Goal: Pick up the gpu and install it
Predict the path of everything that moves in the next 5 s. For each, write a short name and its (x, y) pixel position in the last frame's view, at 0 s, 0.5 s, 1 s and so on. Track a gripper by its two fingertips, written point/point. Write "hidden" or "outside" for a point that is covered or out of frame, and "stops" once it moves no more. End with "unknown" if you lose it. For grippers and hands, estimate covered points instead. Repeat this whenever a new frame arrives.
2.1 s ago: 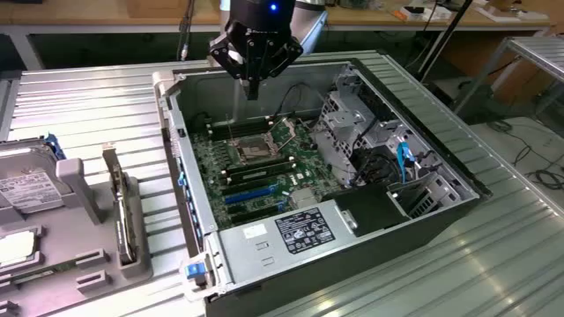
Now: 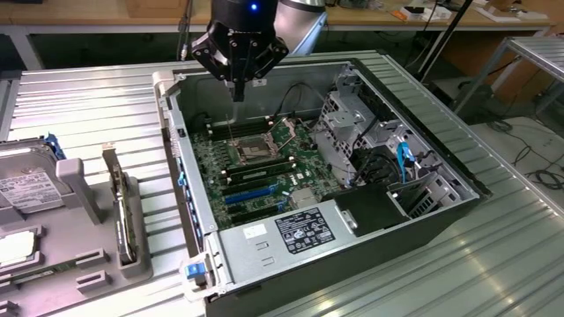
gripper: (238, 97)/(238, 97) (233, 98)/(233, 98) (228, 99)/(227, 99) (223, 99)/(223, 99) (217, 100)/(217, 100) (213, 100)/(212, 100) (208, 101)/(207, 101) (202, 102)/(201, 102) (195, 102)/(195, 102) (189, 103)/(189, 103) (184, 104)/(183, 104)

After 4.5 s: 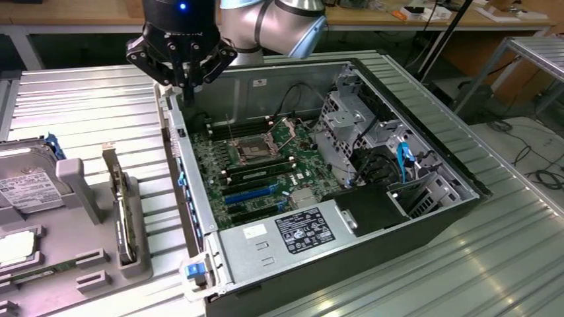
gripper: (189, 103)/(189, 103) (184, 104)/(183, 104) (176, 105)/(175, 105) (169, 105)/(168, 105) (162, 106)/(162, 106) (151, 107)/(151, 107) (141, 108)/(141, 109) (136, 109)/(135, 109) (129, 110)/(129, 110) (123, 111)/(123, 111) (117, 111)/(117, 111)

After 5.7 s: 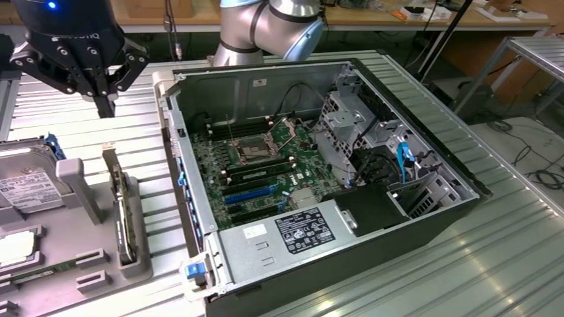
gripper: (108, 112)/(107, 112) (102, 113)/(102, 113) (100, 113)/(99, 113) (100, 114)/(99, 114) (99, 114)/(99, 114) (98, 115)/(98, 115) (97, 117)/(96, 117) (96, 118)/(96, 118) (96, 121)/(95, 121) (95, 124)/(94, 124) (94, 127)/(93, 127)

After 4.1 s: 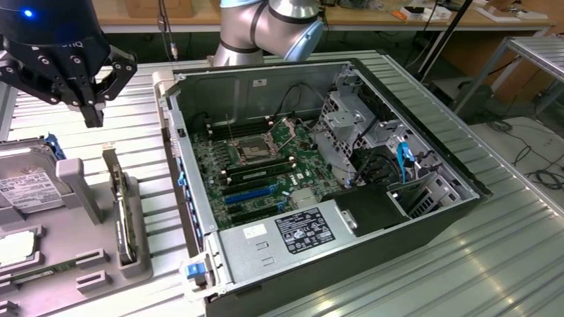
gripper: (96, 122)/(95, 122) (95, 124)/(94, 125) (94, 128)/(93, 128) (92, 132)/(91, 132) (90, 135)/(90, 135) (88, 139)/(88, 139) (86, 144)/(86, 144) (86, 145)/(85, 145) (86, 145)/(85, 145) (92, 144)/(78, 146) (109, 141)/(59, 146)

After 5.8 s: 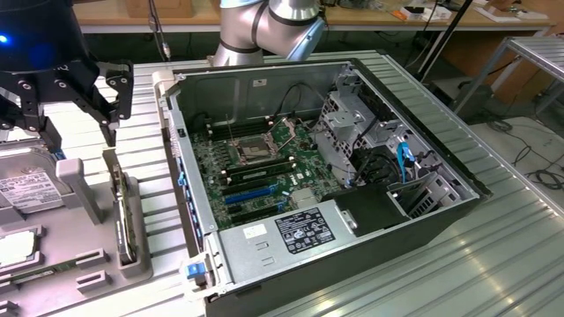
gripper: (109, 140)/(59, 146) (110, 142)/(60, 148) (111, 146)/(62, 152) (112, 149)/(63, 155) (114, 153)/(66, 159) (115, 156)/(68, 162) (116, 159)/(69, 165) (117, 161)/(71, 167) (118, 164)/(73, 171) (119, 167)/(74, 174) (121, 170)/(76, 177)

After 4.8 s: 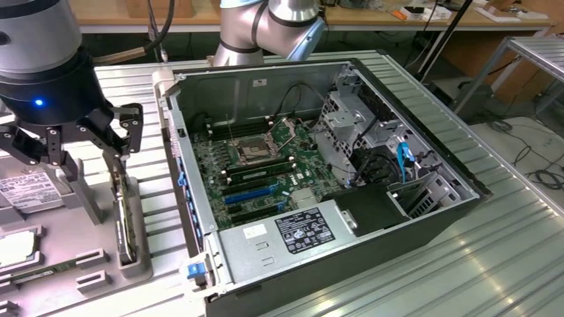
gripper: (120, 169)/(76, 175) (121, 172)/(77, 179) (122, 175)/(79, 181) (123, 178)/(81, 185) (124, 180)/(82, 187) (125, 183)/(84, 190) (126, 186)/(85, 193) (128, 189)/(87, 196) (129, 194)/(88, 201) (129, 197)/(89, 204) (129, 201)/(89, 208)

